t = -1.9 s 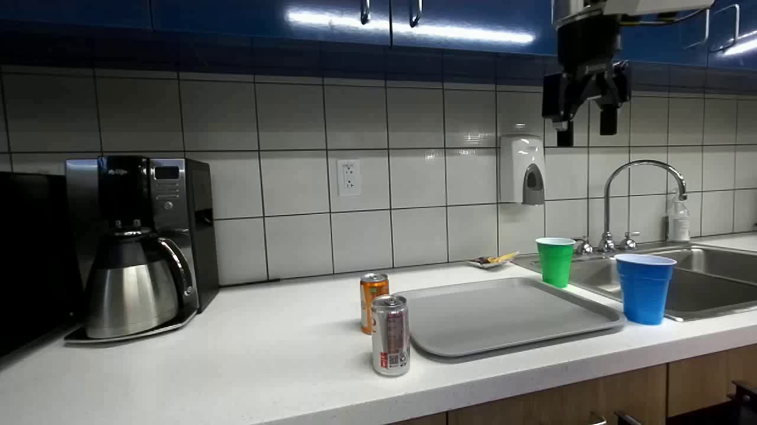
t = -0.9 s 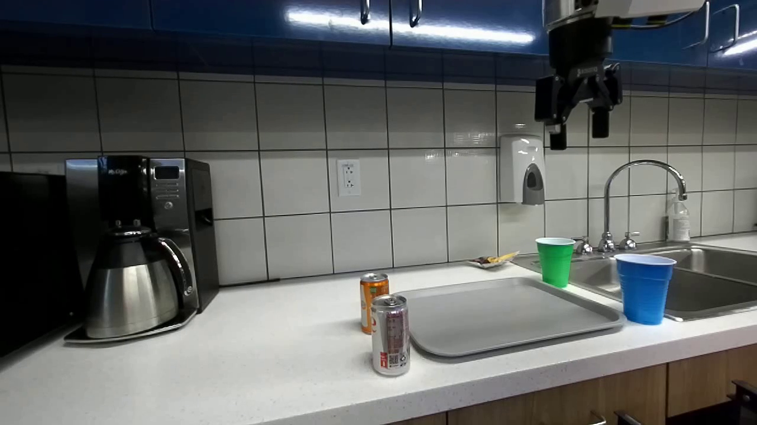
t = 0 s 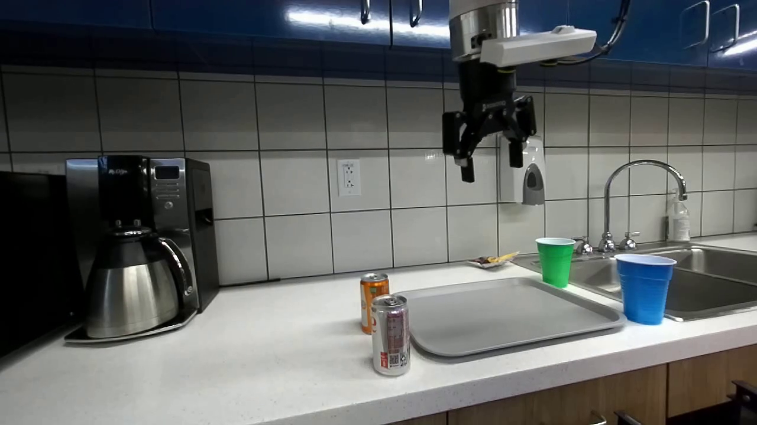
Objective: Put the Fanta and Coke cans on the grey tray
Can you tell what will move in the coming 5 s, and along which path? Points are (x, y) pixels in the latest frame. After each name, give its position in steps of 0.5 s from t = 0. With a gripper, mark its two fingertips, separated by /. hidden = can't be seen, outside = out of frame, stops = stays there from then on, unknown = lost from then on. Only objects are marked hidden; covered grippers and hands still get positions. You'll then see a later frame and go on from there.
gripper: (513, 166)/(472, 180) (476, 178)/(433, 190) (439, 197)/(396, 205) (418, 219)/(376, 228) (397, 239)/(355, 248) (391, 254)/(349, 263) (395, 261)/(355, 271) (396, 273)/(357, 283) (393, 281)/(355, 292) (393, 287)/(355, 298) (383, 294)/(358, 302)

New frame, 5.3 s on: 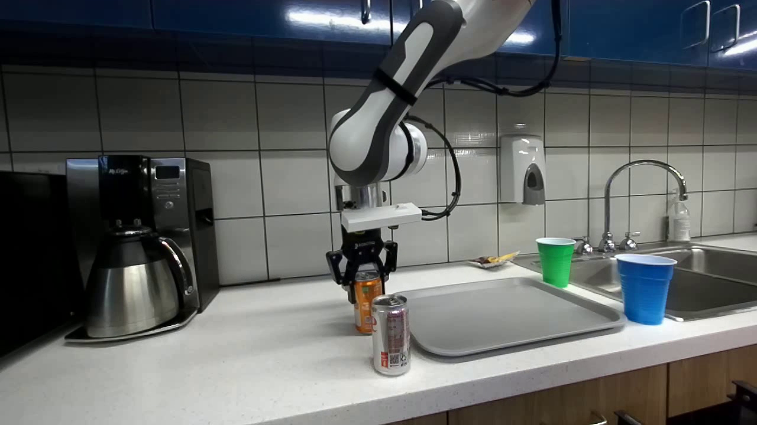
orange Fanta can: (369, 303) (368, 289) (377, 281) (395, 277) (420, 275) (438, 278) (448, 281) (452, 287) stops
gripper: (380, 293)/(355, 301) (378, 281)/(353, 288) (386, 270)/(361, 277) (405, 268)/(380, 274) (431, 267)/(406, 274) (450, 269)/(426, 276) (459, 273)/(435, 280) (462, 278)/(437, 284) (468, 271)/(431, 281) (466, 258)/(429, 267) (460, 239)/(423, 247)

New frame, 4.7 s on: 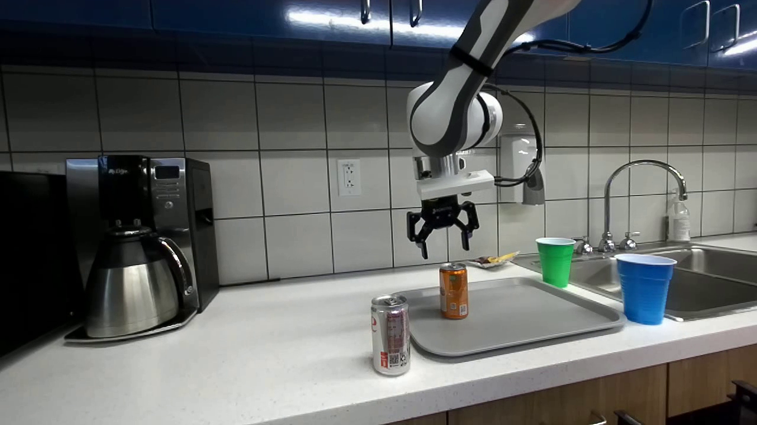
gripper: (464, 249)/(427, 258) (453, 232)/(416, 241) (432, 224)/(394, 233) (417, 226)/(378, 234) (410, 232)/(369, 238) (408, 241)/(367, 250) (408, 252)/(367, 264) (409, 268)/(368, 281) (411, 281)/(370, 296) (412, 297)/(372, 314) (409, 305)/(369, 322)

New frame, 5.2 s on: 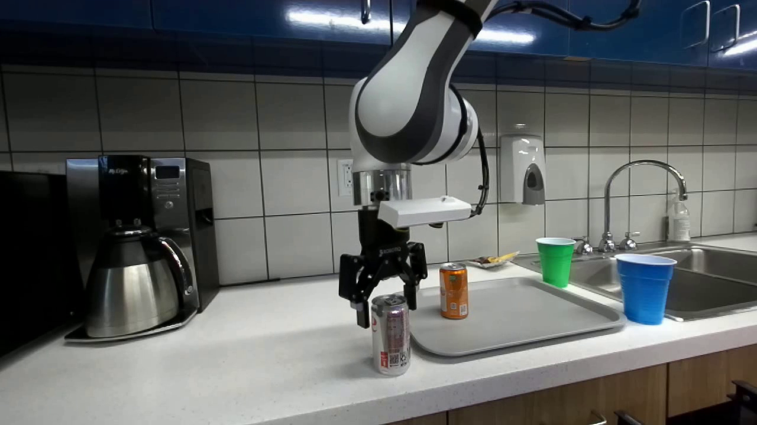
silver Diet Coke can: (390, 335) (390, 335) (388, 335) (386, 331) (386, 312) (399, 299) (423, 294) (449, 295) (465, 296) (471, 297) (473, 307)
gripper: (408, 307)/(367, 324) (405, 314)/(365, 331) (399, 321)/(372, 332) (398, 318)/(371, 329) (394, 298)/(368, 308) (410, 286)/(384, 294) (433, 281)/(408, 290) (460, 283)/(436, 292) (476, 285)/(452, 294) (479, 285)/(455, 294) (484, 283)/(452, 294)

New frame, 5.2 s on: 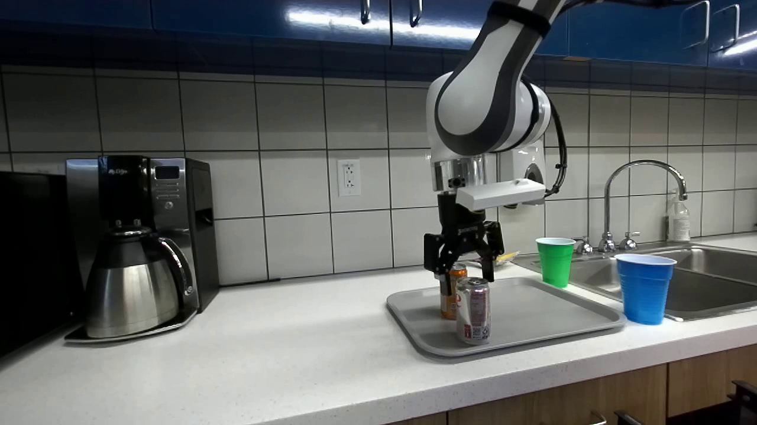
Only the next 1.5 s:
gripper: (486, 280)/(449, 293) (484, 270)/(448, 283) (484, 243)/(447, 255) (488, 215)/(451, 226)

